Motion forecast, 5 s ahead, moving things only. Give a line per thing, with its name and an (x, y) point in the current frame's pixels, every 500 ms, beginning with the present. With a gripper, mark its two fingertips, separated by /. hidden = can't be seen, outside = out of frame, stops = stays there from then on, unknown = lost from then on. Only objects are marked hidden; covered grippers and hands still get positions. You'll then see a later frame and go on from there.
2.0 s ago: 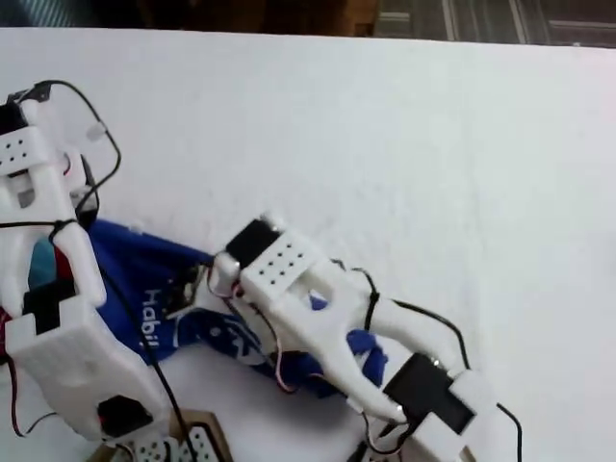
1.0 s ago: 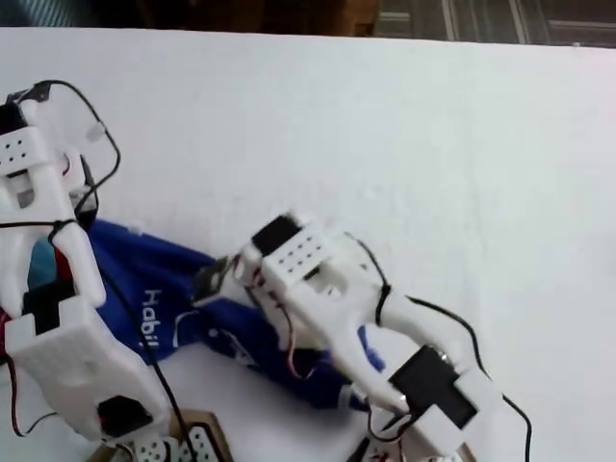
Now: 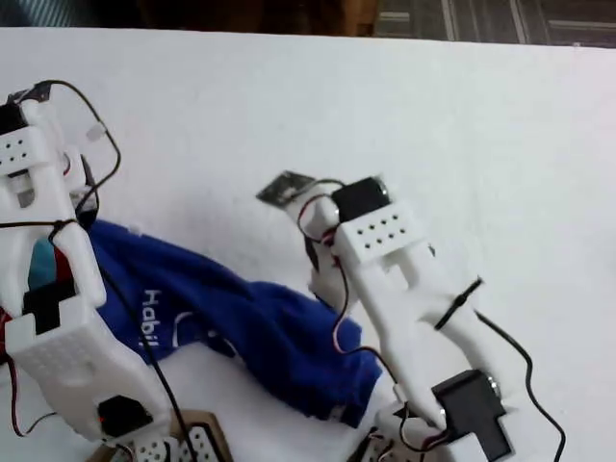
right gripper: (322, 294)/(342, 308) (319, 316)/(339, 328) (315, 338)/(336, 347) (309, 356)/(330, 363) (301, 366)/(317, 372) (293, 377)/(303, 381) (280, 376)/(287, 381) (275, 358)/(284, 364) (292, 339)/(307, 346) (309, 320)/(330, 327) (314, 318)/(328, 323)

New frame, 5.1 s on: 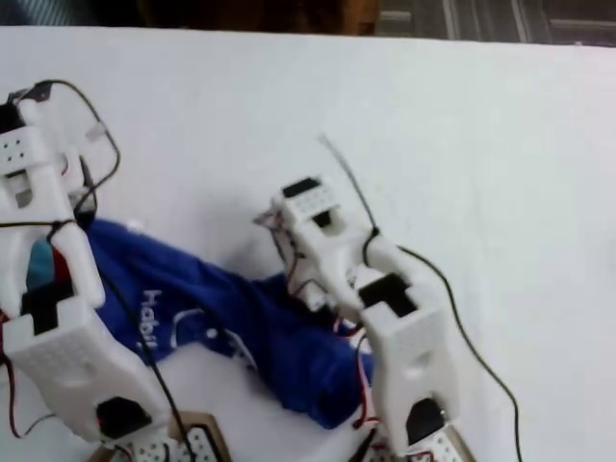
right gripper: (315, 317)/(327, 321) (287, 294)/(296, 297) (262, 367)/(271, 373) (264, 356)/(274, 365) (272, 291)/(294, 310) (261, 314)/(287, 337) (255, 328)/(284, 354) (254, 322)/(280, 349) (247, 310)/(269, 337) (239, 319)/(254, 344) (250, 339)/(262, 356)

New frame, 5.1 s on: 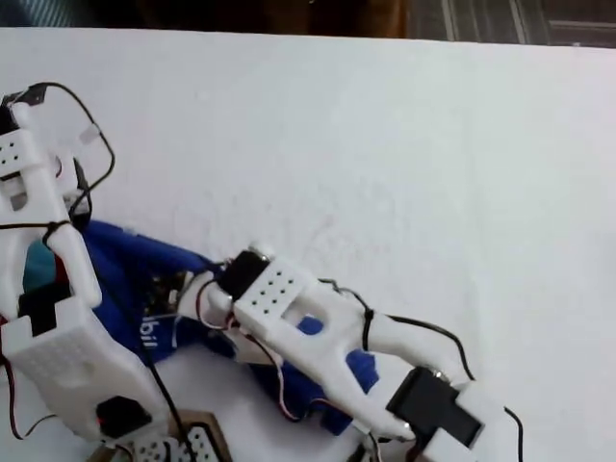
blue printed T-shirt: (203, 315) (203, 315) (205, 312) (207, 298) (206, 296) (204, 297) (202, 298) (202, 298) (202, 297) (214, 271) (213, 265)
left gripper: (77, 236)/(72, 238) (77, 236)/(72, 238) (76, 236)/(71, 238) (67, 212)/(61, 215) (79, 205)/(73, 207) (96, 203)/(90, 205) (107, 201)/(100, 203) (108, 200)/(101, 202) (108, 200)/(101, 202) (103, 189)/(96, 191) (72, 164)/(64, 167)
right gripper: (253, 344)/(265, 358) (256, 333)/(264, 341) (259, 303)/(266, 310) (291, 230)/(294, 241) (296, 216)/(304, 232) (293, 219)/(308, 240) (290, 224)/(307, 243) (288, 230)/(302, 238) (296, 232)/(303, 236) (297, 153)/(298, 161) (351, 120)/(343, 145)

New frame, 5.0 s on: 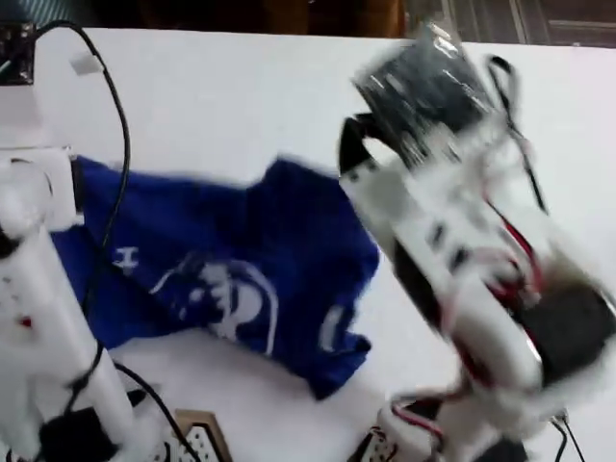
blue printed T-shirt: (213, 265) (210, 295) (219, 300) (220, 303) (217, 306) (216, 308) (216, 308) (216, 308) (216, 308) (225, 296) (231, 258)
left gripper: (72, 164)/(64, 167) (95, 197)/(87, 199) (121, 235)/(113, 237) (120, 241)/(112, 243) (111, 240)/(104, 242) (105, 239)/(97, 241) (105, 239)/(97, 241) (105, 239)/(97, 241) (105, 239)/(97, 241) (104, 238)/(96, 240) (84, 207)/(75, 209)
right gripper: (351, 120)/(343, 145) (343, 161)/(333, 187) (286, 202)/(298, 224) (272, 223)/(290, 244) (269, 239)/(289, 260) (266, 250)/(287, 269) (266, 241)/(281, 251) (268, 239)/(278, 245) (271, 243)/(278, 246) (274, 202)/(281, 207) (328, 138)/(324, 145)

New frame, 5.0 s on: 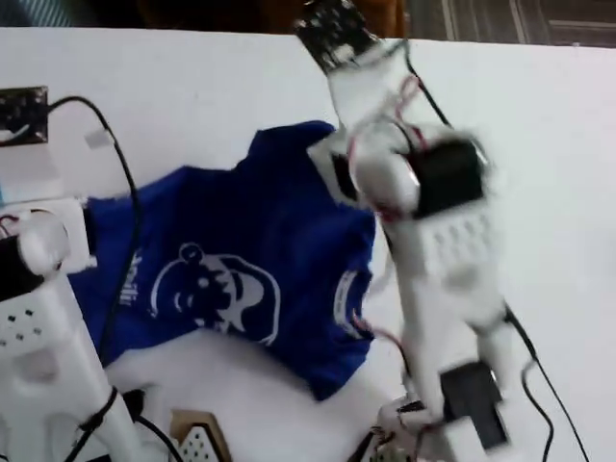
blue printed T-shirt: (231, 258) (243, 252) (281, 259) (294, 286) (279, 320) (248, 244) (244, 212) (251, 190) (250, 170) (252, 180) (254, 202)
left gripper: (84, 207)/(75, 209) (65, 206)/(55, 209) (42, 227)/(30, 230) (23, 253)/(12, 257) (10, 274)/(0, 278) (42, 120)/(32, 123) (115, 92)/(107, 94) (113, 70)/(106, 72) (103, 42)/(97, 44) (113, 73)/(107, 75) (116, 124)/(109, 124)
right gripper: (328, 138)/(324, 145) (380, 149)/(370, 160) (501, 168)/(481, 180) (571, 213)/(547, 223) (577, 270)/(553, 279) (417, 79)/(406, 89) (347, 54)/(344, 61) (339, 22)/(336, 29) (336, 6)/(332, 13) (342, 34)/(338, 41) (346, 90)/(344, 98)

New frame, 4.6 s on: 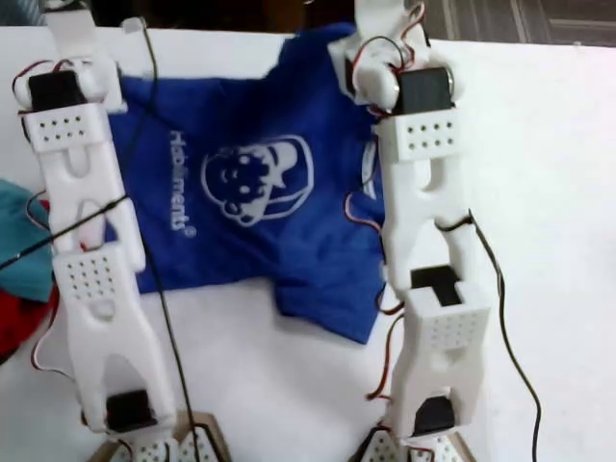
blue printed T-shirt: (252, 184) (255, 207) (257, 230) (258, 243) (258, 243) (260, 244) (260, 244) (260, 244) (260, 244) (260, 244) (261, 239)
left gripper: (116, 82)/(110, 84) (115, 134)/(109, 135) (114, 187)/(108, 186) (114, 233)/(108, 231) (114, 242)/(108, 240) (120, 245)/(109, 242) (145, 241)/(111, 235) (163, 217)/(124, 215) (172, 246)/(142, 237) (147, 240)/(135, 235) (130, 226)/(121, 224)
right gripper: (344, 41)/(340, 49) (347, 103)/(345, 111) (351, 164)/(350, 173) (357, 230)/(358, 239) (354, 267)/(358, 277) (336, 299)/(343, 312) (334, 300)/(346, 327) (342, 280)/(354, 313) (363, 201)/(379, 228) (354, 184)/(371, 200) (370, 174)/(381, 183)

